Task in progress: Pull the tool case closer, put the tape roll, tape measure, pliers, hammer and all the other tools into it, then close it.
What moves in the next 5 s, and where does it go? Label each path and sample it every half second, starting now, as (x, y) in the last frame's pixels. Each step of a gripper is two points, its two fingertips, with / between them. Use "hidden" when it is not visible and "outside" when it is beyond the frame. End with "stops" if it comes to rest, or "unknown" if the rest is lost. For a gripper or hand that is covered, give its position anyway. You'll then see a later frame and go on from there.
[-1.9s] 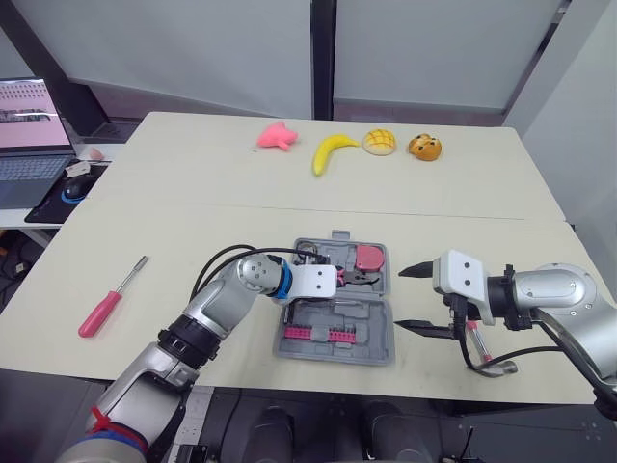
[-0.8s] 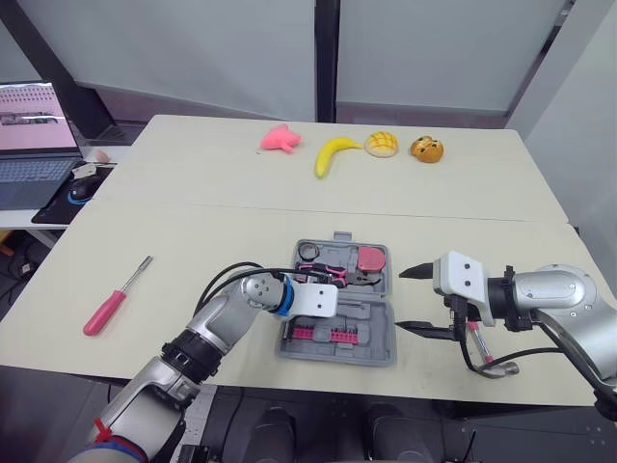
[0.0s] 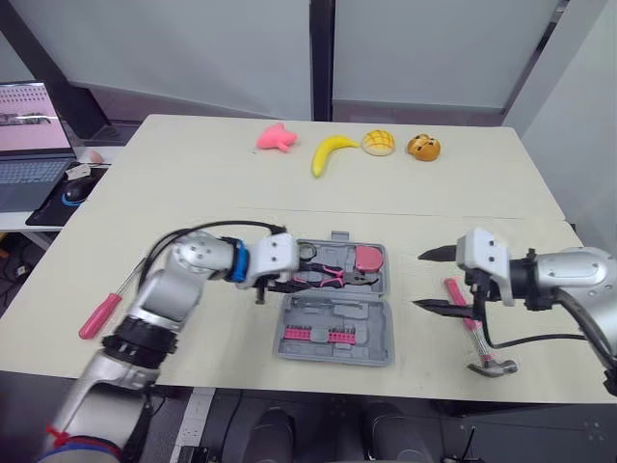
pink-handled hammer: (474, 331) (474, 331) (474, 331) (474, 331) (474, 331) (474, 331) (475, 331) (476, 330) (461, 324) (422, 311) (384, 297)
left gripper: (314, 258)/(311, 287) (167, 259)/(184, 285) (62, 267)/(94, 287) (47, 271)/(81, 290) (112, 267)/(137, 297) (238, 276)/(248, 325) (340, 284)/(337, 348) (341, 285)/(340, 349) (330, 281)/(332, 343) (301, 268)/(307, 327) (271, 255)/(281, 310)
right gripper: (417, 258)/(412, 302) (482, 256)/(470, 293) (524, 260)/(508, 292) (529, 267)/(512, 297) (525, 279)/(505, 307) (513, 306)/(491, 333) (503, 328)/(479, 353) (495, 331)/(475, 348) (475, 327)/(461, 338) (440, 312)/(430, 321) (404, 297)/(399, 304)

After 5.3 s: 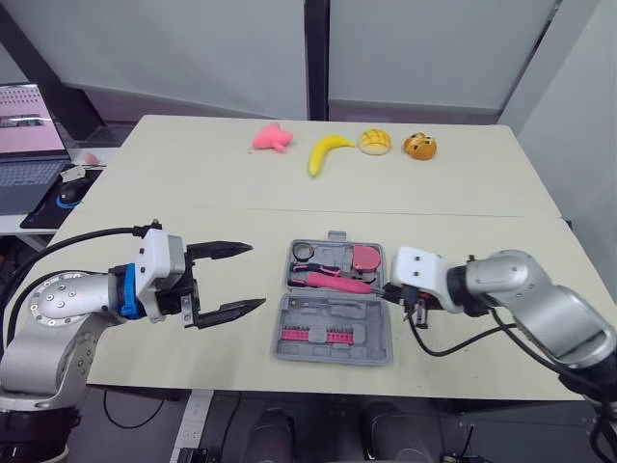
pink-handled hammer: (361, 288) (347, 313) (340, 318) (336, 318) (334, 320) stops
left gripper: (254, 248)/(266, 300) (241, 278)/(239, 334) (236, 289)/(227, 347) (237, 292)/(228, 351) (239, 296)/(229, 355) (240, 299)/(231, 357) (242, 301)/(232, 359) (242, 297)/(233, 354) (242, 293)/(234, 350) (182, 273)/(188, 318) (98, 258)/(119, 289)
right gripper: (383, 288)/(380, 294) (366, 310)/(365, 316) (357, 315)/(356, 322) (351, 315)/(350, 322) (344, 315)/(344, 322) (336, 313)/(337, 320) (328, 312)/(331, 317) (330, 313)/(332, 319) (333, 315)/(334, 320) (375, 281)/(372, 298) (437, 249)/(428, 278)

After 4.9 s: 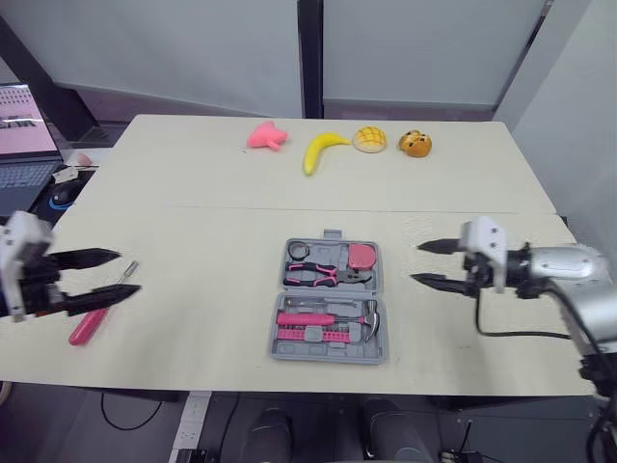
pink-handled screwdriver: (110, 300) (110, 300) (110, 300) (110, 300) (110, 300) (110, 300) (110, 300) (110, 300) (112, 301) (160, 293) (218, 294)
left gripper: (122, 255)/(142, 287) (0, 273)/(29, 297) (0, 277)/(30, 299) (7, 310)/(45, 325) (14, 343)/(61, 350) (59, 310)/(102, 315) (88, 307)/(128, 310) (98, 301)/(129, 304) (113, 300)/(122, 302) (163, 291)/(168, 295) (219, 293)/(225, 297)
right gripper: (416, 247)/(410, 276) (520, 257)/(503, 288) (524, 258)/(507, 290) (451, 238)/(443, 282) (377, 219)/(378, 273) (382, 222)/(381, 275) (386, 224)/(384, 275) (386, 224)/(384, 275) (386, 225)/(383, 277) (385, 234)/(382, 286) (384, 241)/(381, 293)

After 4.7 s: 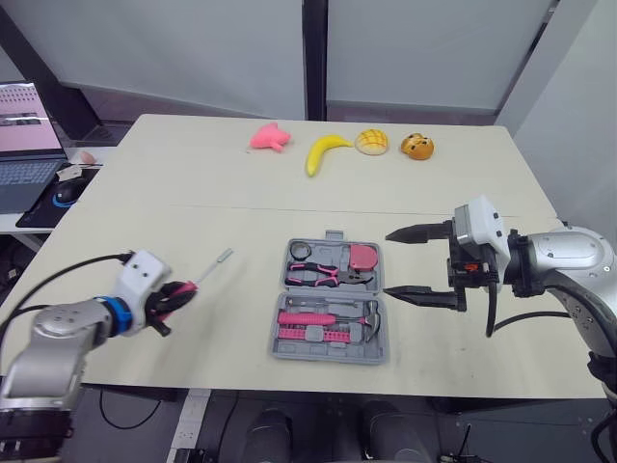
pink-handled screwdriver: (190, 288) (237, 297) (239, 295) (242, 293) (242, 292) (242, 292) (244, 290) (239, 294) (216, 304) (260, 321) (309, 339)
left gripper: (191, 287)/(197, 291) (238, 297)/(244, 301) (229, 295)/(246, 304) (220, 293)/(248, 306) (220, 291)/(250, 304) (224, 290)/(254, 305) (237, 288)/(254, 297) (239, 293)/(245, 298) (218, 301)/(223, 309) (255, 319)/(259, 329) (299, 338)/(300, 348)
right gripper: (385, 237)/(382, 290) (384, 243)/(380, 295) (382, 245)/(379, 297) (381, 247)/(377, 299) (381, 247)/(376, 298) (382, 249)/(375, 300) (382, 249)/(375, 300) (381, 251)/(375, 303) (373, 259)/(371, 314) (385, 276)/(386, 331) (398, 291)/(403, 345)

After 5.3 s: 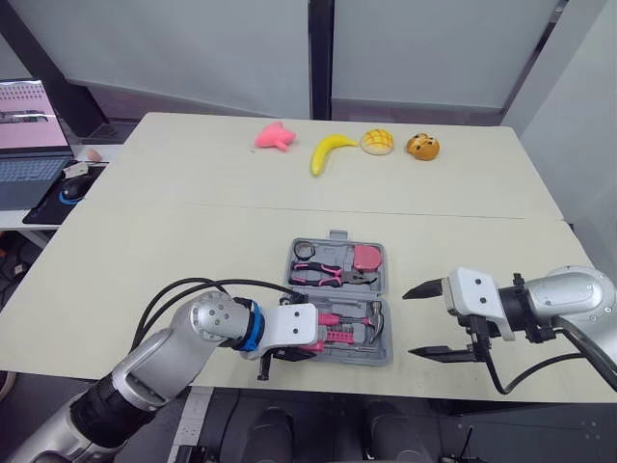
left gripper: (316, 345)/(317, 354) (323, 348)/(325, 356) (327, 342)/(332, 363) (313, 339)/(314, 355) (319, 342)/(320, 348) (318, 328)/(318, 332) (268, 286)/(274, 300) (208, 264)/(223, 294) (255, 282)/(258, 290) (286, 292)/(286, 295) (294, 291)/(294, 293)
right gripper: (401, 297)/(407, 351) (402, 304)/(408, 358) (400, 303)/(406, 358) (398, 299)/(404, 354) (398, 298)/(403, 353) (404, 291)/(406, 343) (424, 271)/(421, 316) (441, 262)/(435, 298) (409, 287)/(408, 300) (387, 295)/(387, 298) (379, 297)/(379, 299)

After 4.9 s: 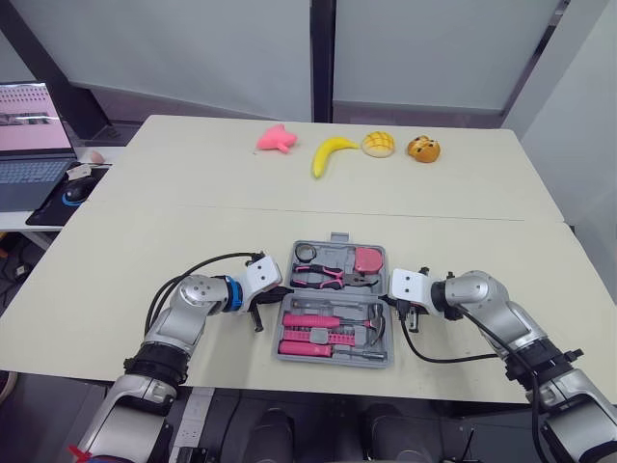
grey tool case: (336, 305) (339, 309) (344, 322) (343, 328) stops
pink-handled hammer: (335, 323) (338, 327) (344, 341) (342, 348) stops
pink-handled screwdriver: (332, 351) (335, 358) (342, 373) (339, 380) stops
clear tester screwdriver: (328, 306) (331, 311) (334, 323) stops
left gripper: (294, 290)/(294, 292) (296, 295)/(296, 298) (300, 308)/(300, 310) (298, 312)/(298, 314) (297, 313)/(297, 315) (298, 313)/(298, 315) (294, 312)/(294, 314) (282, 313)/(282, 316) (296, 337)/(296, 340) (327, 361)/(327, 365) (332, 361)/(332, 365)
right gripper: (379, 296)/(379, 298) (382, 299)/(382, 301) (387, 310)/(387, 312) (387, 318)/(387, 320) (387, 316)/(387, 318) (387, 316)/(387, 318) (390, 314)/(390, 317) (402, 299)/(402, 302) (416, 259)/(415, 261) (402, 270)/(402, 272) (378, 268)/(378, 271)

